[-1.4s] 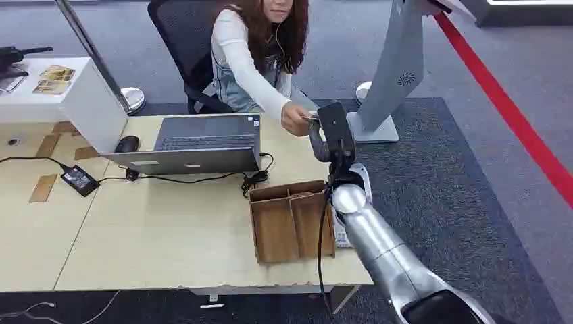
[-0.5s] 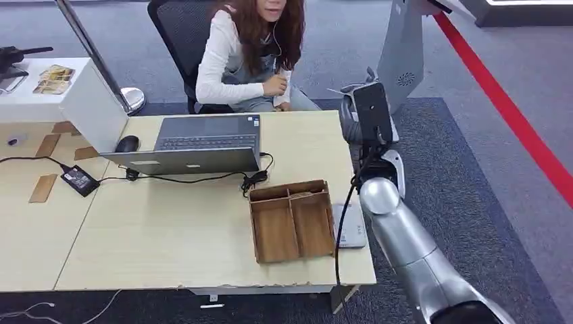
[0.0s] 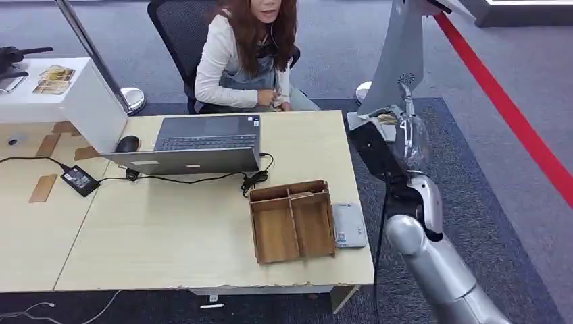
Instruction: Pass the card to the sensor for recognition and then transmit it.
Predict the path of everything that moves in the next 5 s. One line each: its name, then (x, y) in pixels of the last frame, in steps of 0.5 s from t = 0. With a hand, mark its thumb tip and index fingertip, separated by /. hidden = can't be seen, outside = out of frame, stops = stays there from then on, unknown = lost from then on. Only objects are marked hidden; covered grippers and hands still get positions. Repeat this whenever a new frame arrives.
yellow printed ID card: (384, 118) (403, 144) (423, 170) (395, 189) (368, 203) (366, 211) (365, 217) (368, 218) (402, 164) (397, 53) hidden
robot hand: (377, 124)/(373, 114) (397, 150)/(394, 139) (417, 175)/(414, 164) (394, 194)/(392, 185) (370, 208)/(369, 199) (369, 216)/(367, 207) (368, 221)/(366, 212) (370, 222)/(369, 214) (403, 168)/(400, 158) (400, 58)/(398, 46) (344, 40)/(346, 26)
human hand on the left: (275, 92)/(276, 98) (272, 92)/(273, 98) (269, 92)/(270, 98) (267, 92)/(267, 98) (266, 91)/(266, 98) (266, 92)/(267, 98) (267, 92)/(267, 98) (267, 92)/(267, 98) (267, 92)/(267, 98) (284, 76)/(287, 81) (301, 29)/(314, 45)

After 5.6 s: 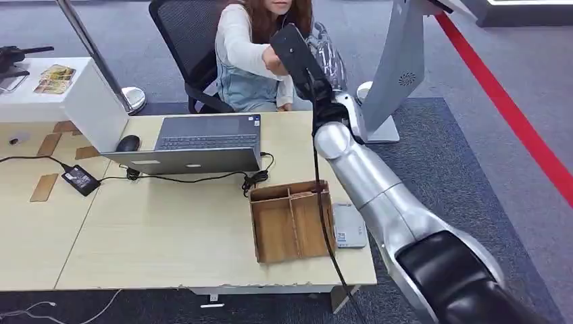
robot hand: (296, 50)/(302, 38) (258, 79)/(275, 43) (262, 105)/(288, 72) (352, 121)/(364, 76) (355, 140)/(363, 106) (333, 165)/(338, 119) (311, 190)/(314, 133) (297, 207)/(299, 145) (296, 212)/(297, 154) (295, 215)/(297, 160) (297, 215)/(300, 162)
human hand on the left: (279, 48)/(290, 58) (263, 67)/(271, 77) (271, 98)/(274, 105) stops

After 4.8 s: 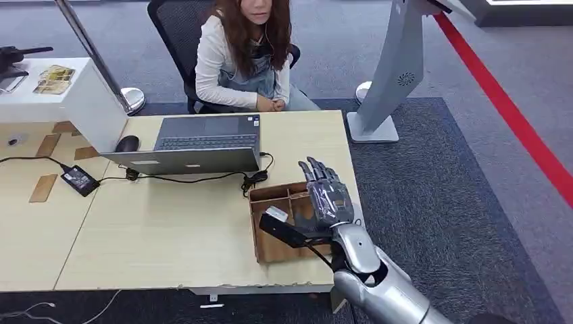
robot hand: (296, 216)/(299, 162) (297, 213)/(301, 163) (288, 212)/(297, 159) (278, 211)/(293, 159) (271, 202)/(291, 161) (275, 210)/(292, 162) (283, 212)/(296, 161) (289, 210)/(298, 160) (294, 209)/(298, 158) (297, 209)/(299, 158) (301, 203)/(303, 178)

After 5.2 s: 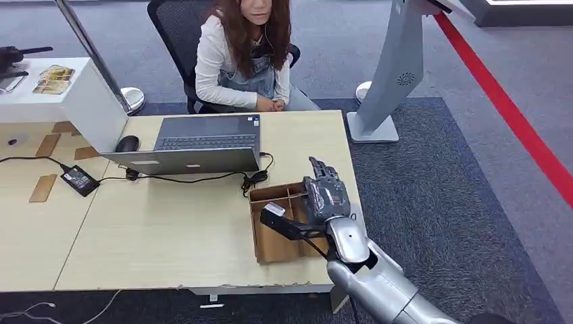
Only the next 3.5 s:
gold printed card: (302, 194) (302, 194) (302, 187) (309, 156) (313, 126) (304, 117) (293, 108) (286, 103)
robot hand: (304, 200)/(304, 188) (304, 199)/(304, 188) (306, 191)/(305, 182) (313, 160)/(311, 153) (319, 133)/(318, 124) (310, 125)/(310, 115) (310, 129)/(316, 93) (314, 137)/(325, 73)
human hand on the left: (271, 100)/(273, 106) (271, 100)/(273, 106) (284, 96)/(282, 103) (281, 104)/(278, 122) (287, 106)/(295, 127) (296, 108)/(295, 119) (291, 105)/(289, 112) (281, 101)/(283, 107)
human hand on the right: (276, 103)/(276, 109) (276, 103)/(276, 109) (274, 106)/(276, 110) (276, 103)/(277, 109) (278, 102)/(280, 108) outside outside (284, 98)/(289, 104)

